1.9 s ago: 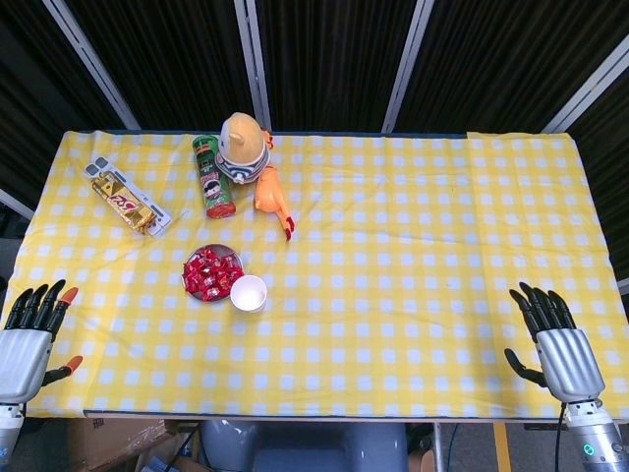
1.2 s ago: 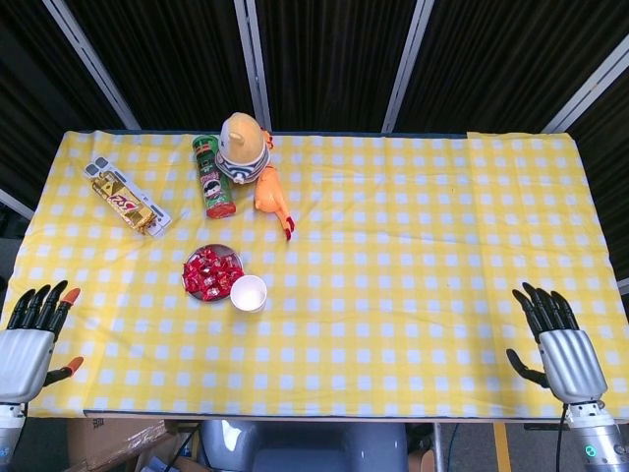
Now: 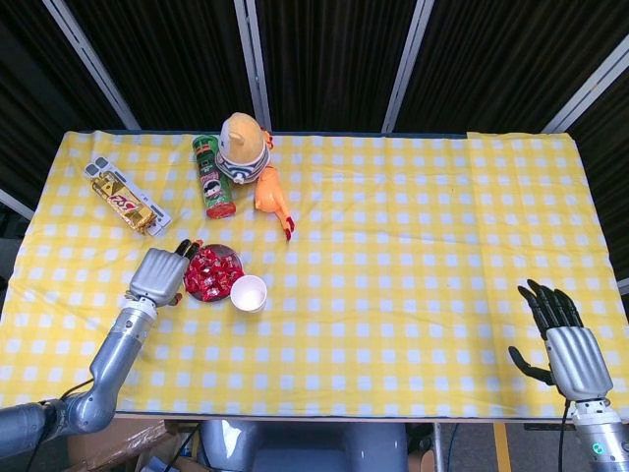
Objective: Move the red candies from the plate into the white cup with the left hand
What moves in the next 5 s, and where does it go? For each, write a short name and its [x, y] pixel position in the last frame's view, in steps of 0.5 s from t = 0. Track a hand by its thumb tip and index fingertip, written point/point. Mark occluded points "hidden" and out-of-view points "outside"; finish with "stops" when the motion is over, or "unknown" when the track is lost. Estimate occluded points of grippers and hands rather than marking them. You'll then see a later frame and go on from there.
red wrapped candy: [211, 269] [211, 269] [213, 271] [214, 273] [213, 269] [215, 263] [240, 279] [251, 287] [257, 295] stops
left robot hand: [181, 296]/[200, 242] [197, 292]/[213, 249] [200, 296]/[218, 256] [207, 286]/[218, 265] [207, 278]/[216, 259] [209, 272]/[219, 251] [234, 288]/[245, 269] [245, 297]/[257, 280] [243, 302]/[259, 275] [244, 301]/[260, 265] [200, 295]/[219, 247]

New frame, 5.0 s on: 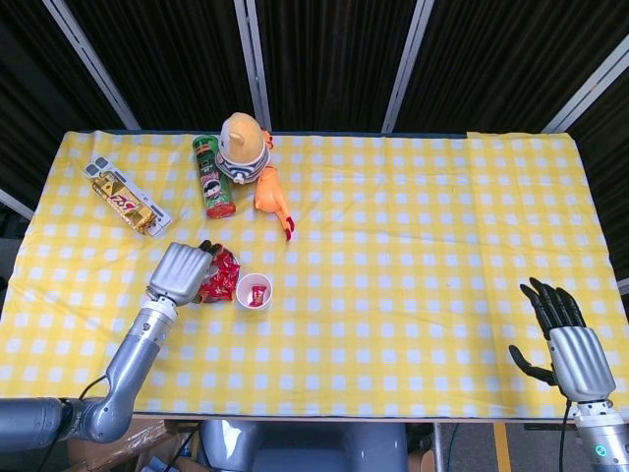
red wrapped candy: hidden hidden [210, 256] [212, 259] hidden [200, 264] [208, 261] [225, 268] [249, 292] [257, 298] [257, 298]
red wrapped candy: [223, 293] [223, 293] [223, 293] [224, 299] [225, 308] [225, 308] [225, 308] [225, 308] hidden hidden hidden
red wrapped candy: hidden hidden [188, 285] hidden hidden [179, 302] [179, 302] hidden [179, 302] stops
left robot hand: [200, 295]/[219, 247] [194, 293]/[212, 246] [195, 291]/[211, 247] [203, 290]/[216, 256] [204, 284]/[214, 265] [198, 275]/[207, 257] [203, 267]/[213, 249] [221, 275]/[232, 255] [244, 298]/[257, 276] [239, 306]/[258, 270] [214, 299]/[233, 255]

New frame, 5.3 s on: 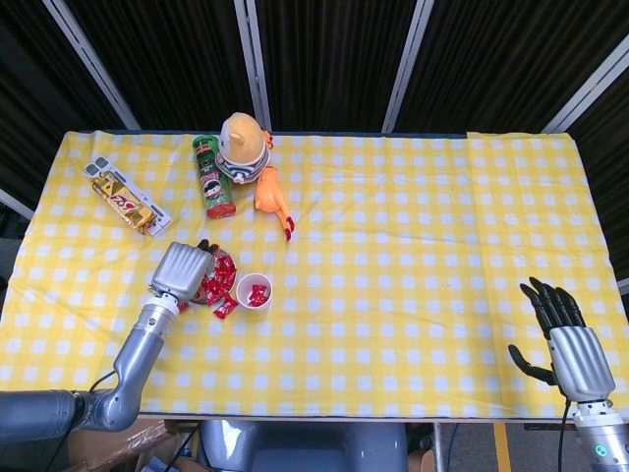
red wrapped candy: [224, 263] [224, 263] [220, 270] [212, 276] [210, 276] [209, 273] [217, 269] [236, 274] [256, 284] [257, 288] [252, 292]
left robot hand: [199, 294]/[217, 247] [201, 295]/[221, 254] [205, 291]/[220, 262] [202, 287]/[214, 268] [202, 285]/[212, 268] [202, 281]/[213, 264] [211, 277]/[223, 259] [232, 282]/[244, 262] [249, 293]/[263, 273] [250, 298]/[266, 271] [242, 300]/[262, 262]

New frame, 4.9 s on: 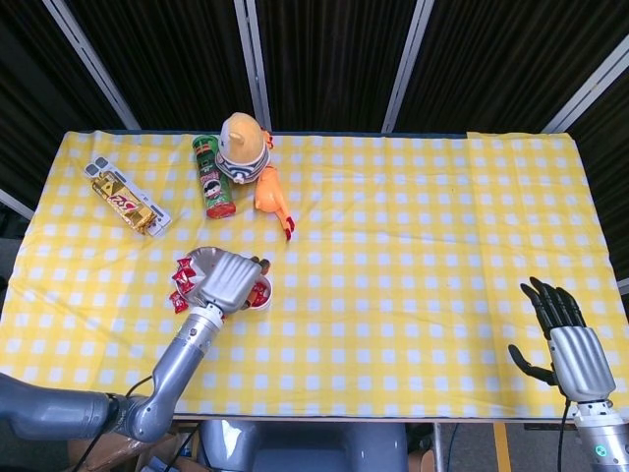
left robot hand: [249, 302]/[268, 265] [217, 294]/[236, 250] [200, 312]/[218, 276] [205, 321]/[224, 290] [213, 322]/[232, 295] [204, 317]/[222, 292] [196, 313]/[212, 284] [206, 313]/[222, 285] [217, 316]/[232, 292] [221, 316]/[233, 297] [222, 314]/[232, 300]

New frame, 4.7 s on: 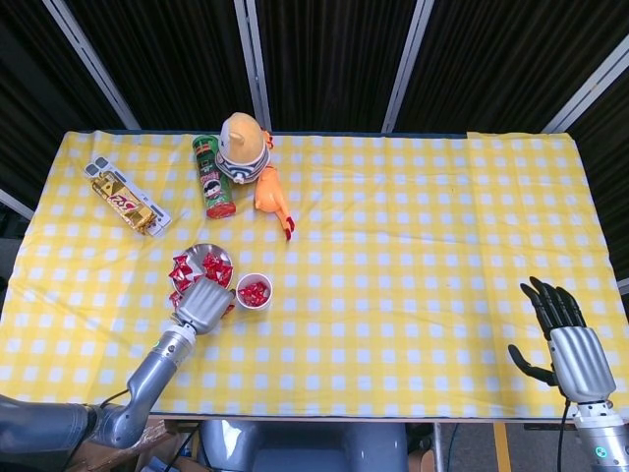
red wrapped candy: [225, 308] [223, 309] [232, 298] [244, 293] [255, 295] stops
left robot hand: [222, 315]/[233, 299] [222, 314]/[232, 300] [228, 304]/[239, 286] [236, 298]/[250, 276] [231, 300]/[249, 271] [185, 313]/[204, 278] [151, 316]/[168, 283] [148, 317]/[164, 289] [164, 320]/[179, 297] [176, 324]/[193, 302] [165, 322]/[181, 300]

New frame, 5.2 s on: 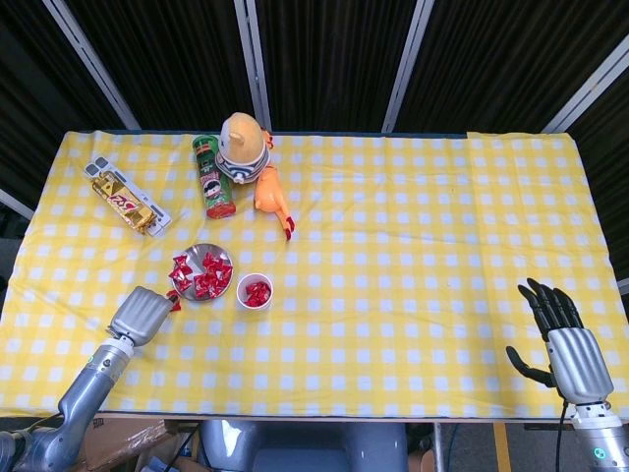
red wrapped candy: [174, 301] [173, 302] [171, 302] [171, 302] [171, 302] [173, 302] [174, 302] [173, 302] [190, 295] [232, 286] [258, 290]
left robot hand: [160, 322]/[176, 300] [158, 319]/[175, 293] [151, 325]/[170, 287] [151, 318]/[159, 283] [158, 316]/[163, 281] [166, 316]/[170, 284] [170, 314]/[174, 291] [170, 309]/[174, 294] [185, 303]/[190, 287] [224, 298]/[232, 278] [248, 298]/[258, 274]

